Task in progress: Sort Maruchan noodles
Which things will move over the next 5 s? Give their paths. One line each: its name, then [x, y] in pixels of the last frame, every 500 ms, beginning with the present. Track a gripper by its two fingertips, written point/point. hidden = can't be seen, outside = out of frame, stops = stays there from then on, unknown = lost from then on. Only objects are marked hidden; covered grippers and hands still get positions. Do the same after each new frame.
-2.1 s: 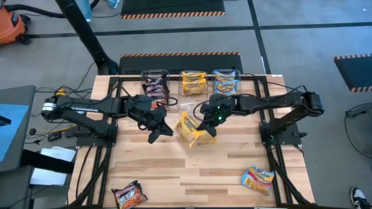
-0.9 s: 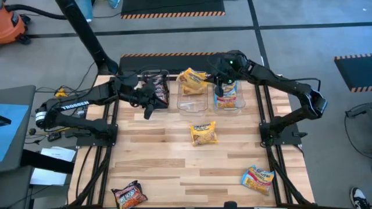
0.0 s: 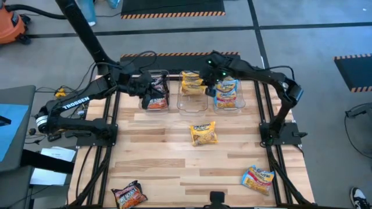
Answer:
robot's left gripper: [163, 94]/[164, 95] [163, 95]/[163, 97] [162, 96]/[163, 98] [162, 97]/[163, 98] [162, 97]/[163, 99] [162, 97]/[163, 99] [162, 97]/[162, 98] [161, 98]/[162, 99] [162, 104]/[162, 105] [163, 114]/[163, 116] [163, 122]/[162, 123]
robot's right gripper: [201, 85]/[201, 85] [199, 89]/[199, 89] [199, 89]/[200, 86] [200, 90]/[202, 84] [209, 93]/[211, 88] [219, 116]/[221, 111] [236, 135]/[238, 129] [247, 150]/[249, 144] [257, 163]/[260, 157] [264, 169]/[266, 163] [266, 172]/[268, 164]

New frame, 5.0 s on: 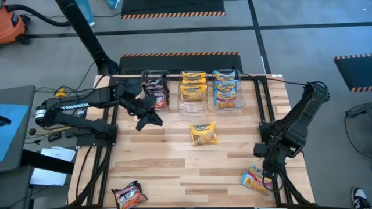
blue noodle packet: [257, 179] [257, 179] [257, 179] [257, 179] [256, 176] [253, 170] hidden hidden hidden hidden [229, 99]
robot's left gripper: [163, 122]/[162, 123] [163, 125]/[163, 127] [163, 124]/[163, 126] [163, 124]/[163, 126] [163, 125]/[162, 126] [161, 126]/[161, 127] [162, 125]/[161, 127] [162, 123]/[162, 125] [163, 120]/[163, 122] [165, 113]/[165, 115] [164, 103]/[165, 105]
robot's right gripper: [266, 172]/[268, 164] [261, 178]/[264, 169] [259, 180]/[262, 172] [255, 177]/[258, 171] [256, 175]/[256, 175] [254, 166]/[254, 166] [249, 148]/[249, 148] [240, 124]/[240, 124] [236, 104]/[236, 104] [229, 91]/[229, 91] [229, 89]/[229, 89]

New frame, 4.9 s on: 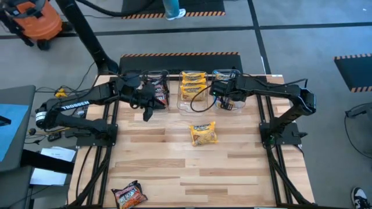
robot's left gripper: [165, 105]/[165, 107] [163, 98]/[164, 100] stops
robot's right gripper: [229, 88]/[229, 88] [229, 93]/[229, 93] [229, 100]/[229, 100] [226, 106]/[227, 105] [229, 108]/[231, 104] [227, 102]/[229, 98] [224, 105]/[227, 102] [224, 108]/[226, 105] [232, 102]/[234, 98] [235, 101]/[237, 98] [243, 103]/[245, 100]

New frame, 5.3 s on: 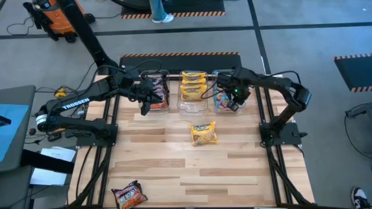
robot's left gripper: [162, 99]/[162, 101] [162, 99]/[162, 101] [162, 98]/[163, 101] [162, 98]/[162, 101] [159, 100]/[160, 102] [156, 115]/[155, 117] [139, 142]/[139, 144] [130, 153]/[130, 155] [129, 160]/[131, 164] [124, 174]/[126, 180] [128, 186]/[130, 192]
robot's right gripper: [243, 103]/[245, 100] [228, 99]/[230, 97] [222, 102]/[224, 99] [219, 98]/[221, 96] [223, 108]/[225, 105] [222, 116]/[223, 113] [222, 117]/[224, 114] [221, 117]/[223, 114] [220, 121]/[222, 118] [220, 125]/[221, 122] [220, 125]/[221, 122]

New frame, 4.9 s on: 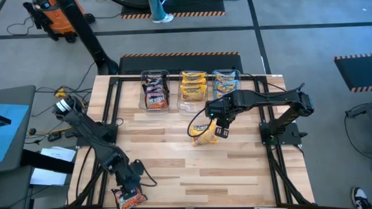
black and orange noodle packet: [129, 196] [129, 196] [130, 195] [132, 192] [140, 178] [145, 166] [149, 154] [151, 145] [152, 143] [152, 141] [153, 138]
robot's left gripper: [128, 184]/[130, 190] [127, 187]/[129, 193] [131, 186]/[132, 189] [134, 185]/[134, 185] [143, 172]/[143, 172] [149, 162]/[149, 162] [151, 149]/[151, 149] [152, 140]/[152, 140] [156, 136]/[156, 138] [152, 134]/[153, 138] [153, 135]/[153, 135]

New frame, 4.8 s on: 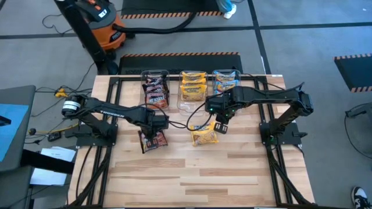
black and orange noodle packet: [152, 140] [154, 135] [155, 131] stops
robot's left gripper: [153, 134]/[153, 135] [153, 134]/[153, 134] [154, 126]/[154, 126] [153, 123]/[153, 123] [150, 124]/[151, 126] [140, 119]/[141, 122] [133, 111]/[134, 114] [124, 116]/[127, 120] [136, 121]/[138, 124] [139, 121]/[142, 123] [144, 124]/[147, 125]

